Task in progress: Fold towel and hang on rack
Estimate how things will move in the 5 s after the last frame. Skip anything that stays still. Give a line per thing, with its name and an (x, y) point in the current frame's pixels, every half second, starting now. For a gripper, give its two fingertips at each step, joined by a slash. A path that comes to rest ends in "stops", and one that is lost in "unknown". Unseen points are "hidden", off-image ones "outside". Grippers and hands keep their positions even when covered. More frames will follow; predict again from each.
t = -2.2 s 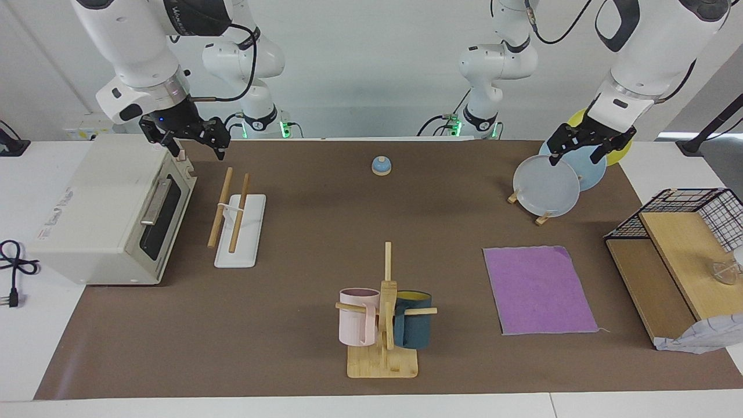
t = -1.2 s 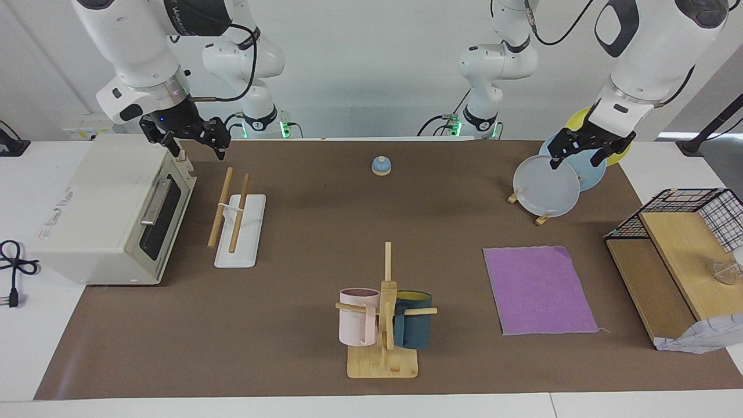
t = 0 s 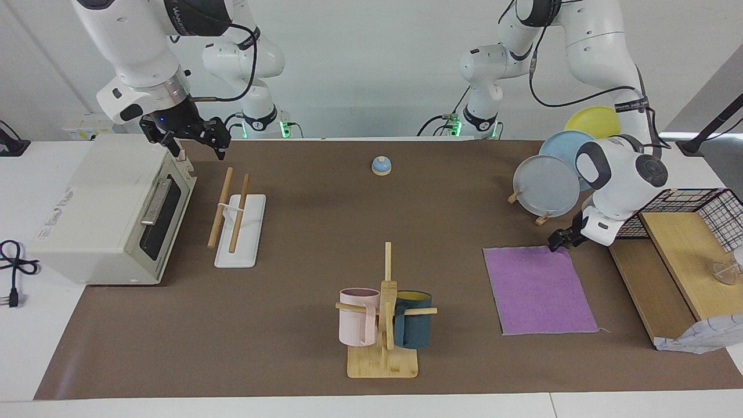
purple and grey towel: (540, 289) (540, 289) (540, 289) (540, 289) (539, 289) (516, 286) (505, 284) (500, 283) stops
robot's left gripper: (555, 251)/(574, 246) (557, 253)/(572, 249) (562, 252)/(562, 252) (567, 253)/(567, 253) (558, 249)/(558, 249) (481, 239)/(482, 240) (475, 241)/(486, 241) (493, 243)/(523, 243) (496, 254)/(522, 254) (494, 258)/(514, 258) (497, 262)/(512, 262)

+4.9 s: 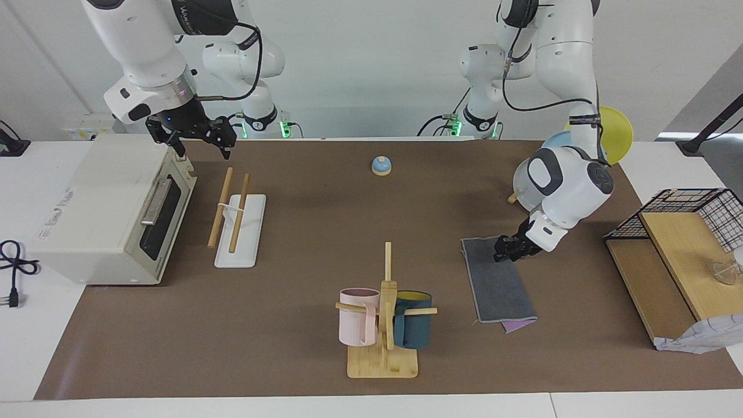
purple and grey towel: (498, 282) (499, 282) (501, 283) (496, 268) (481, 235) (458, 220) (419, 194) (389, 188) stops
robot's left gripper: (497, 261)/(512, 261) (499, 264)/(508, 264) (505, 265)/(506, 265) (509, 251)/(509, 251) (487, 224)/(487, 224) (465, 197)/(465, 196) (425, 177)/(425, 176) (398, 173)/(397, 172) stops
robot's right gripper: (184, 153)/(226, 155) (184, 153)/(226, 155) (184, 153)/(226, 155) (184, 153)/(226, 155) (204, 158)/(245, 155) (228, 157)/(265, 157) (274, 152)/(295, 164) (320, 148)/(318, 172) (348, 150)/(347, 172) (358, 160)/(356, 181) (368, 167)/(367, 186)

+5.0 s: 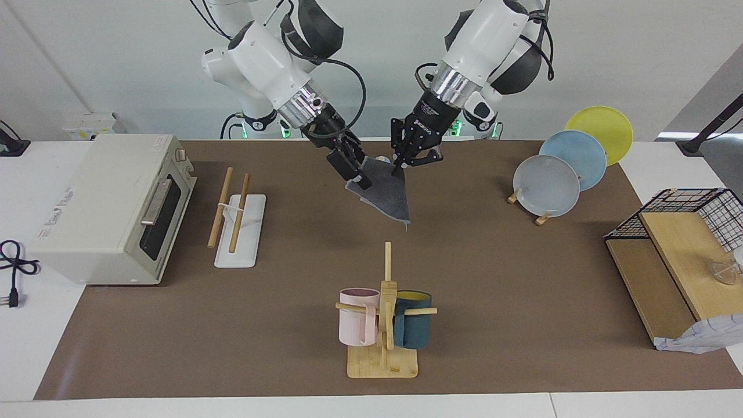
purple and grey towel: (383, 188) (386, 189) (386, 189) (372, 195) (343, 204) (291, 211) (258, 215) (236, 213) (226, 209) stops
robot's left gripper: (395, 174)/(394, 173) (395, 174)/(394, 173) (395, 174)/(391, 170) (413, 184)/(390, 160) (490, 206)/(473, 180) (541, 206)/(545, 186) (559, 183)/(589, 172) (552, 163)/(589, 157) (541, 165)/(578, 162) stops
robot's right gripper: (369, 167)/(367, 186) (378, 180)/(379, 188) (379, 184)/(379, 184) (380, 181)/(381, 181) (340, 191)/(340, 191) (285, 196)/(285, 195) (250, 198)/(251, 198) (216, 200)/(216, 200) (203, 200)/(204, 199) (197, 199)/(198, 199) (197, 199)/(201, 198)

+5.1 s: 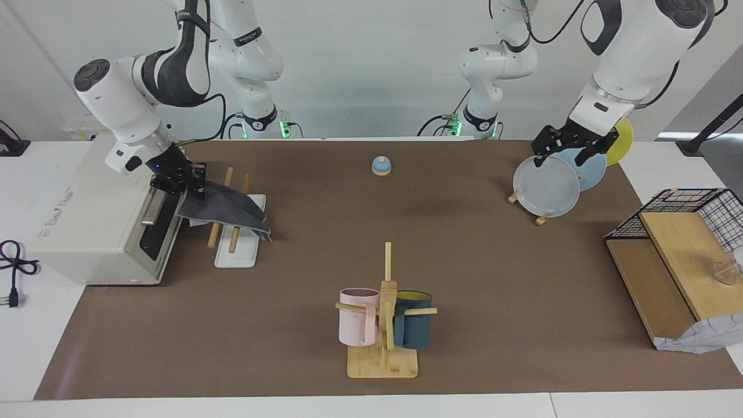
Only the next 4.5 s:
robot's right gripper: (195, 199)/(202, 197) (175, 197)/(209, 189) (157, 179)/(197, 172) (160, 160)/(203, 158) (160, 161)/(202, 158) (161, 159)/(203, 159) (160, 159)/(201, 159) (158, 159)/(199, 159) (154, 161)/(195, 161) (150, 166)/(191, 167)

